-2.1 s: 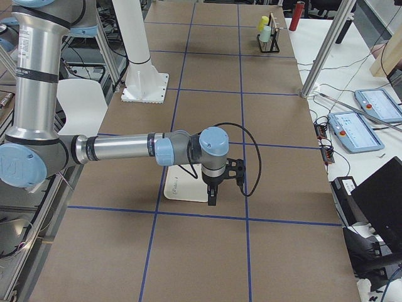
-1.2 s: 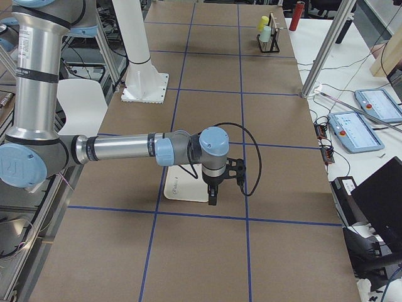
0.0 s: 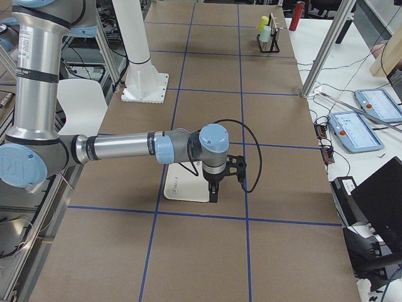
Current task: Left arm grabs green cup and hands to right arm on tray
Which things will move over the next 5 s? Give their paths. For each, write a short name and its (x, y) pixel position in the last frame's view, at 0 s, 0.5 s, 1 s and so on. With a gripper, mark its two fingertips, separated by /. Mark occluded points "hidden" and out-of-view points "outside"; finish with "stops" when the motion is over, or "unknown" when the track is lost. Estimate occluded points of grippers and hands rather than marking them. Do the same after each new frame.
robot's left gripper: outside outside/(228, 4) (239, 10)/(239, 15) (251, 17)/(251, 24) (255, 24)/(255, 31) (259, 28)/(259, 36) (260, 29)/(261, 36) (262, 28)/(263, 36) stops

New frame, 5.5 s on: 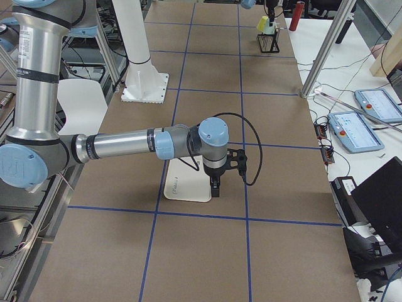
pale green cup: (269, 26) (265, 18) (260, 11) (248, 23) (237, 34) (236, 32) (237, 28) (235, 23) (231, 14) (227, 9) (224, 8)
robot's left gripper: (268, 22)/(269, 27) (266, 10)/(268, 15) (258, 7)/(261, 10) (240, 23)/(245, 25) (232, 34)/(239, 33) (231, 34)/(240, 32) (230, 31)/(239, 27) (231, 25)/(240, 19) (226, 16)/(236, 10) (219, 6)/(230, 2) (215, 4)/(227, 0)
robot's right gripper: (215, 173)/(216, 194) (216, 170)/(217, 191) (220, 162)/(222, 183) (226, 140)/(226, 159) (230, 105)/(227, 124) (226, 78)/(223, 97) (224, 60)/(221, 79) (227, 43)/(223, 62) (225, 28)/(220, 46) (221, 17)/(217, 34) (218, 14)/(216, 30)

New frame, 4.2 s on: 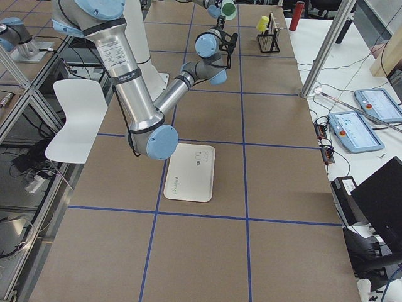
pale green cup: (229, 9) (226, 8) (223, 7) (221, 6) (219, 7) (219, 9) (220, 11) (220, 14) hidden hidden hidden
robot's left gripper: (222, 11)/(233, 5) (217, 4)/outside (214, 5)/(226, 2) (214, 6)/(226, 3) (212, 8)/(224, 5) (211, 10)/(223, 7) (208, 10)/(225, 6) (209, 12)/(225, 7) (217, 13)/(231, 6) (226, 16)/(239, 9) (234, 12)/(244, 5)
robot's right gripper: (223, 22)/(218, 39) (219, 16)/(216, 32) (218, 12)/(216, 27) (217, 10)/(215, 24) (216, 10)/(215, 21) (216, 15)/(216, 16) (215, 15)/(215, 16) (219, 21)/(219, 21) (229, 42)/(228, 43) (237, 71)/(236, 72) (233, 106)/(232, 106)

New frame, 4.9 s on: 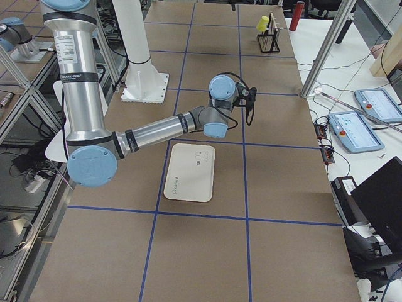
robot's left gripper: (233, 12)/(243, 5) (236, 11)/(245, 6) (237, 11)/(246, 6) (237, 11)/(246, 6) (237, 11)/(246, 6) (237, 10)/(246, 6) (238, 10)/(246, 5) (237, 7)/(242, 4) outside/(239, 0) outside outside
robot's right gripper: (234, 100)/(234, 101) (217, 139)/(217, 140) (202, 165)/(202, 166) (195, 171)/(195, 172) (194, 172)/(194, 173) (194, 165)/(193, 175) (199, 155)/(197, 174) (205, 159)/(204, 179) (214, 161)/(215, 181) (217, 161)/(219, 181) (218, 162)/(220, 182)

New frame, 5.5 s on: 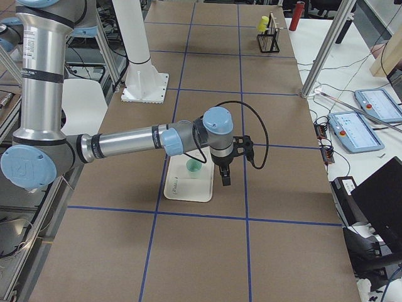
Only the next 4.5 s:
robot's right gripper: (223, 163)/(226, 183) (221, 167)/(224, 187) (220, 169)/(223, 189) (216, 172)/(218, 193) (214, 175)/(216, 196) (213, 177)/(214, 198) stops

